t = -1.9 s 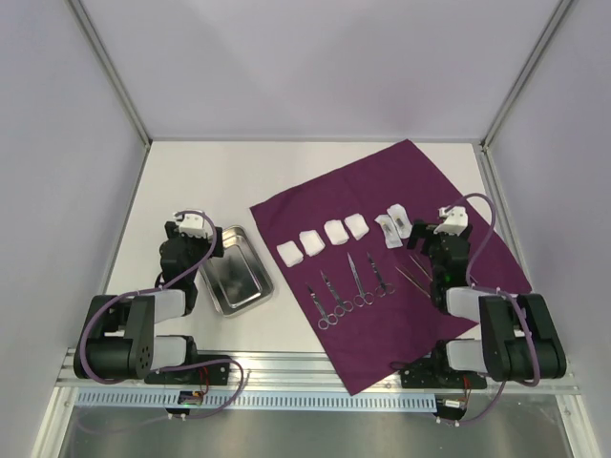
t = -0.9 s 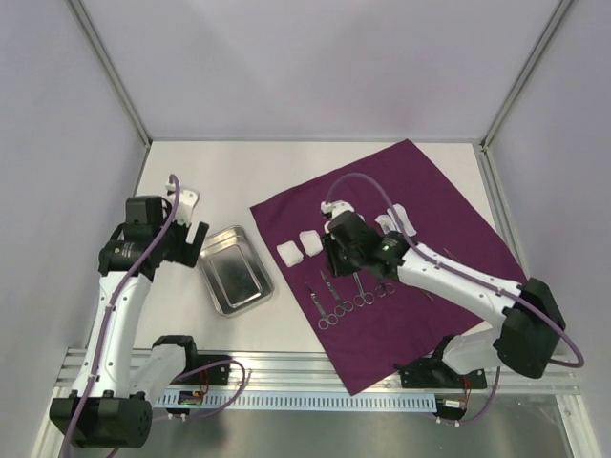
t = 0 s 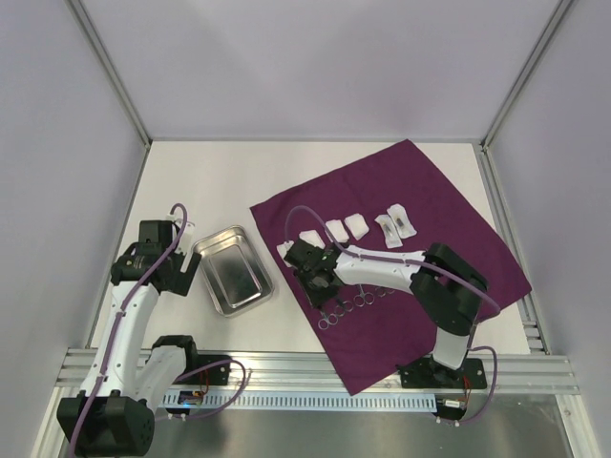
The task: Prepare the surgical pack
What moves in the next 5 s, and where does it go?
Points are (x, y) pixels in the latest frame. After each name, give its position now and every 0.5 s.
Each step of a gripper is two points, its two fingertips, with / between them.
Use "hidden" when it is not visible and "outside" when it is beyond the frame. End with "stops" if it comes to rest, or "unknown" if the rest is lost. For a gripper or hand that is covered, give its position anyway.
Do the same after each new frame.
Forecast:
steel scissors: (321, 308) (321, 308) (291, 284) (261, 260) (255, 269) (250, 278) stops
steel scissors: (336, 296) (336, 296) (336, 296) (336, 296) (336, 296) (336, 296) (336, 296) (336, 296) (336, 296) (334, 292) (312, 278)
robot's right gripper: (314, 305)/(320, 302) (318, 303)/(319, 302) (314, 294)/(315, 294) (261, 254)/(262, 254) (247, 269)/(248, 269) (241, 267)/(247, 265) (293, 255)/(302, 251) (330, 287)/(338, 283) (332, 290)/(334, 290) (332, 286)/(332, 286) (323, 280)/(323, 280)

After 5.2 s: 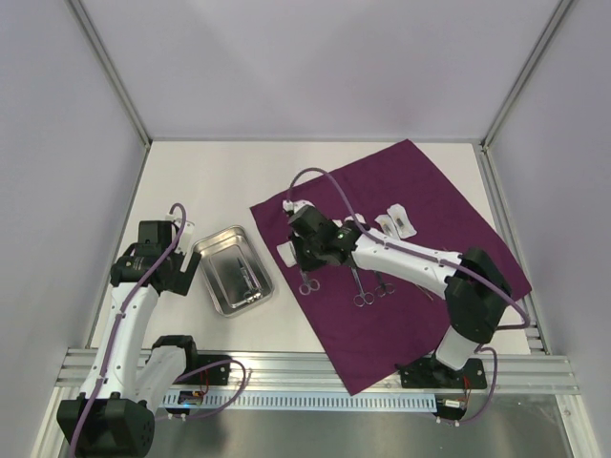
steel scissors: (305, 273) (255, 279) (242, 285) stops
robot's right gripper: (301, 266)/(301, 266) (242, 265)/(242, 265) (240, 276)/(241, 276) (246, 261)/(255, 258) (347, 274)/(359, 272) (354, 280)/(363, 278) (359, 279)/(359, 279) (358, 269)/(358, 269) (357, 280)/(363, 278) stops

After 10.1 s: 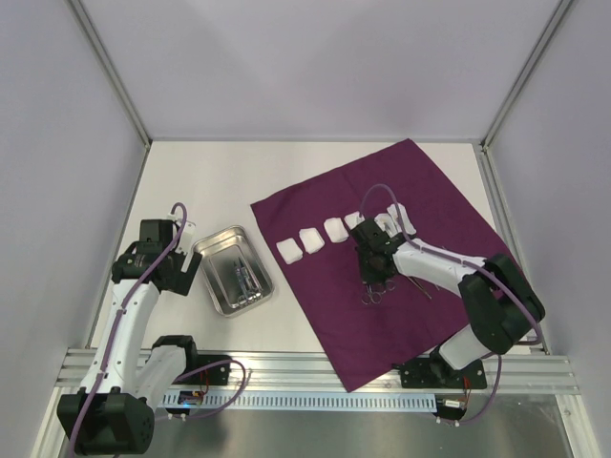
long steel scissors: (368, 281) (369, 281) (368, 281) (367, 280) (366, 280) (365, 281) (356, 278) (334, 271) (254, 265) (247, 274) (249, 275)
robot's right gripper: (368, 281)/(368, 281) (369, 278)/(369, 278) (366, 279)/(371, 279) (363, 270)/(369, 269) (364, 268)/(365, 268) (363, 271)/(364, 271) (360, 268)/(360, 268) (336, 258)/(337, 258) (250, 245)/(251, 245) (245, 261)/(246, 261) (248, 264)/(249, 263)

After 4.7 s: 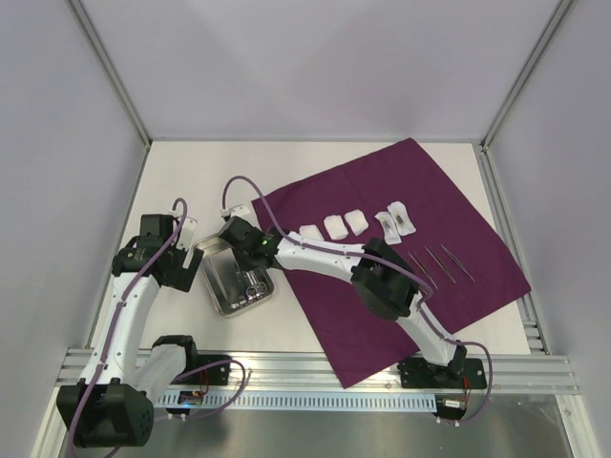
small steel scissors: hidden hidden hidden hidden (378, 272) (377, 271) (376, 270) (363, 267) (328, 269) (260, 281) (244, 284)
robot's left gripper: (149, 272)/(183, 283) (149, 272)/(183, 283) (148, 273)/(182, 284) (149, 275)/(183, 286) (167, 254)/(199, 269) (190, 251)/(218, 268) (186, 251)/(215, 267) (184, 251)/(213, 267) (167, 248)/(200, 262) (157, 248)/(192, 260) (157, 248)/(192, 260)
robot's right gripper: (246, 262)/(247, 262) (247, 265)/(251, 263) (255, 254)/(264, 250) (362, 262)/(373, 260) (373, 267)/(383, 266) (375, 267)/(380, 266) (375, 266)/(375, 266) (373, 262)/(373, 262) (318, 245)/(318, 245) (240, 270)/(240, 270) (242, 275)/(246, 274)

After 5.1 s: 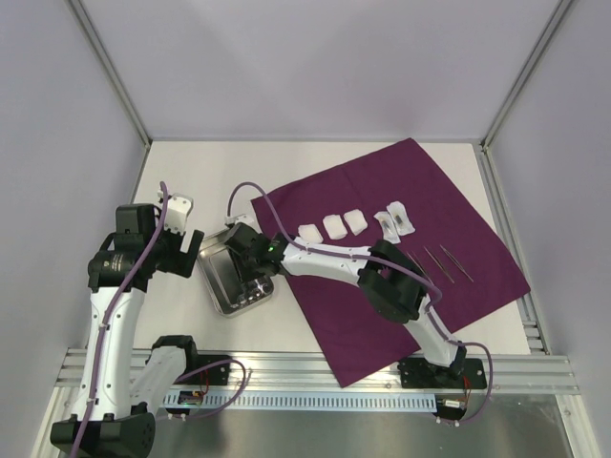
thin steel tweezers: hidden (411, 281) (411, 281) (411, 281) (408, 281) (404, 280) (399, 278) (398, 277) (399, 276) (397, 273) (374, 267)
robot's right gripper: (241, 276)/(249, 273) (312, 237)/(325, 233) (396, 268)/(414, 268) (396, 274)/(410, 275) (400, 277)/(406, 277) (402, 277)/(402, 277) (402, 270)/(402, 270) (395, 270)/(410, 270) (399, 275)/(403, 275) (399, 271)/(399, 271) (357, 261)/(357, 261)

